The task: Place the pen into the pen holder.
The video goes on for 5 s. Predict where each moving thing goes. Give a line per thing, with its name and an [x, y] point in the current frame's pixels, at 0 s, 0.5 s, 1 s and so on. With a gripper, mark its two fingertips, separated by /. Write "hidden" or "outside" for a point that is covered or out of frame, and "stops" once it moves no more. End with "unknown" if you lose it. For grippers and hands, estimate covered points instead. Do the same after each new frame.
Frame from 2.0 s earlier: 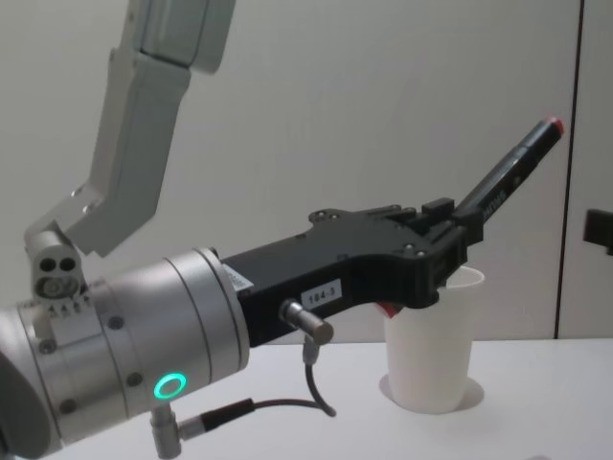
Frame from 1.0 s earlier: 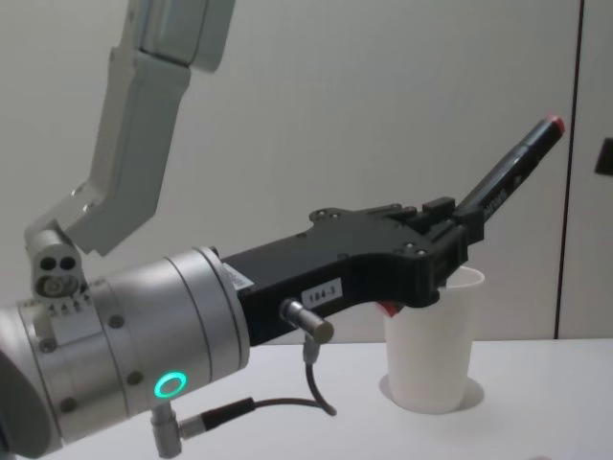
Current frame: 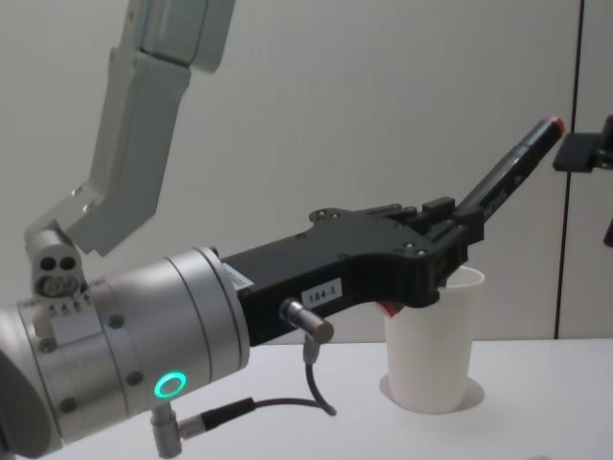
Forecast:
right gripper: [559, 152]/[608, 238] [530, 136]/[576, 228] [511, 128]/[556, 224] [488, 130]/[533, 225] [473, 138]/[522, 234] [460, 140]/[510, 235] [449, 141]/[500, 236] [448, 140]/[500, 235] [453, 148]/[497, 230] [463, 167]/[488, 213] [469, 175]/[484, 204]

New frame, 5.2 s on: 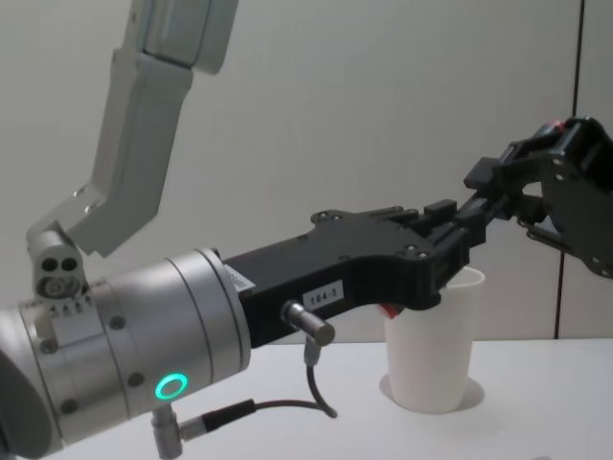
black marker pen with red ends: [473, 219] [476, 219] [485, 206] [508, 172] [525, 127] [516, 111] [493, 137] [462, 171] [450, 203] [453, 226] hidden
left gripper: [450, 212]/[479, 224] [434, 206]/[501, 228] [421, 204]/[519, 233] [416, 203]/[523, 235] stops
right gripper: [469, 175]/[484, 204] [472, 177]/[487, 206] [481, 165]/[496, 192] [505, 133]/[520, 158] [518, 92]/[536, 109] [503, 82]/[525, 92] [478, 115]/[501, 119] [446, 149]/[472, 150] [434, 180]/[460, 180] [426, 208]/[467, 203] [401, 221]/[477, 209]

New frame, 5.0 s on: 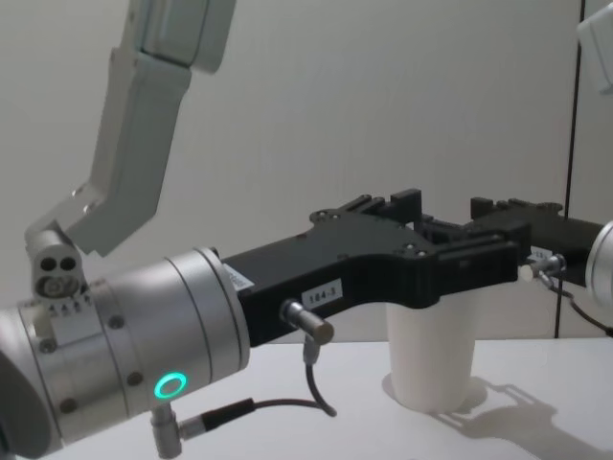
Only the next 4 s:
left gripper: [415, 203]/[524, 235] [415, 203]/[524, 235] [415, 203]/[524, 235] [407, 204]/[514, 235] [377, 207]/[478, 238] [310, 209]/[404, 239] [246, 206]/[335, 237] [222, 204]/[311, 234] [216, 203]/[306, 233]
right gripper: [401, 221]/[477, 209] [409, 213]/[492, 195] [437, 166]/[514, 155] [462, 160]/[542, 152] [492, 187]/[576, 179] [522, 241]/[607, 230] [528, 251]/[611, 240] stops

